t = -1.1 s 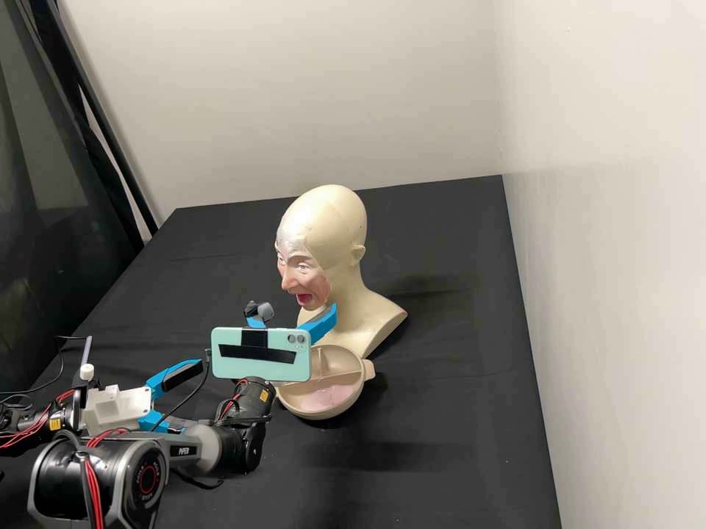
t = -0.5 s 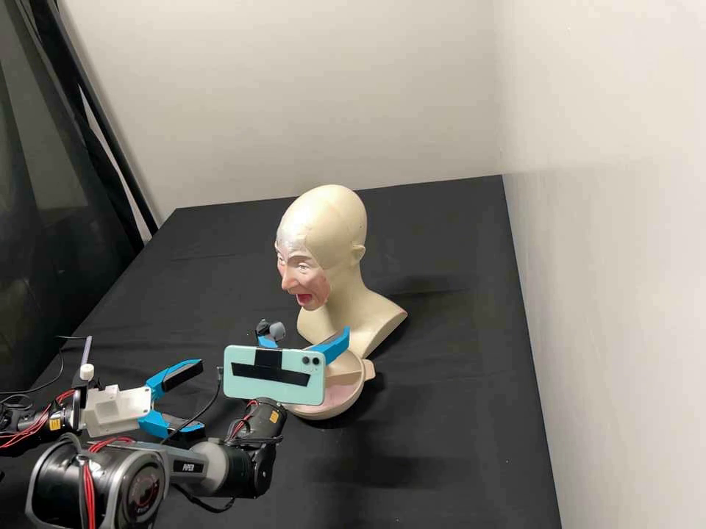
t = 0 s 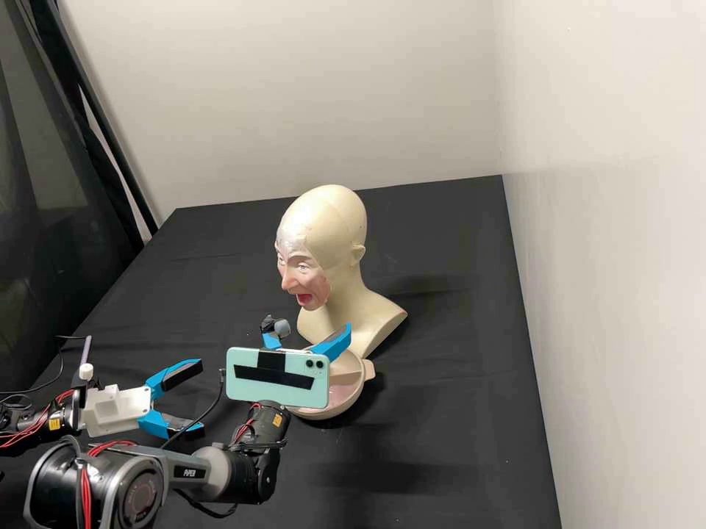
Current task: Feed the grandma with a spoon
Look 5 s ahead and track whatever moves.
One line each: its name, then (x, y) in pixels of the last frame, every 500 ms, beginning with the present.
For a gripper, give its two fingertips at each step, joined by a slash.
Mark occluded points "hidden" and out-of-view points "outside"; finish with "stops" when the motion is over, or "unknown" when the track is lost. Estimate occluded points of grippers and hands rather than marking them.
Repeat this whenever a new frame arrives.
small spoon: (322, 392) hidden hidden hidden hidden hidden hidden hidden hidden hidden (312, 327)
right gripper: (268, 320)/(350, 323) (279, 335)/(346, 338) (294, 356)/(343, 359) (305, 371)/(341, 372) (312, 375)/(336, 375) (318, 373)/(335, 371) (323, 367)/(335, 366) (322, 366)/(334, 366) (316, 349)/(327, 349) (309, 332)/(321, 332) (303, 314)/(314, 314)

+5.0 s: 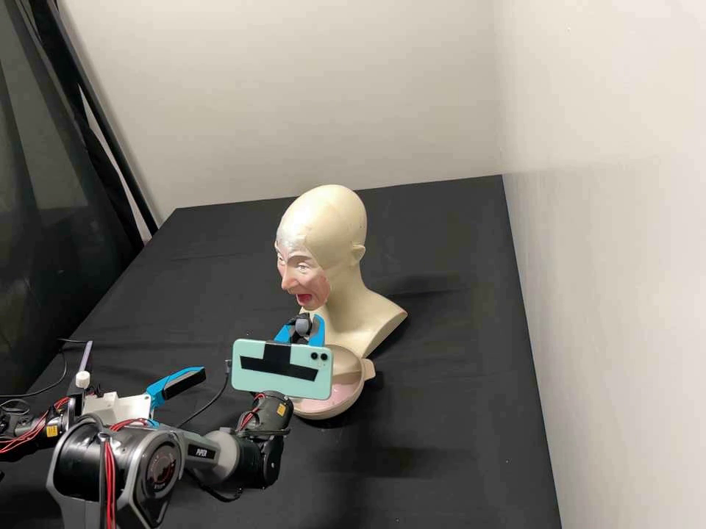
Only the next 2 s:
small spoon: (312, 327) (308, 311) hidden hidden hidden
right gripper: (303, 315)/(314, 315) (299, 300)/(311, 300) (294, 293)/(306, 293) (289, 287)/(301, 287) (284, 282)/(296, 282)

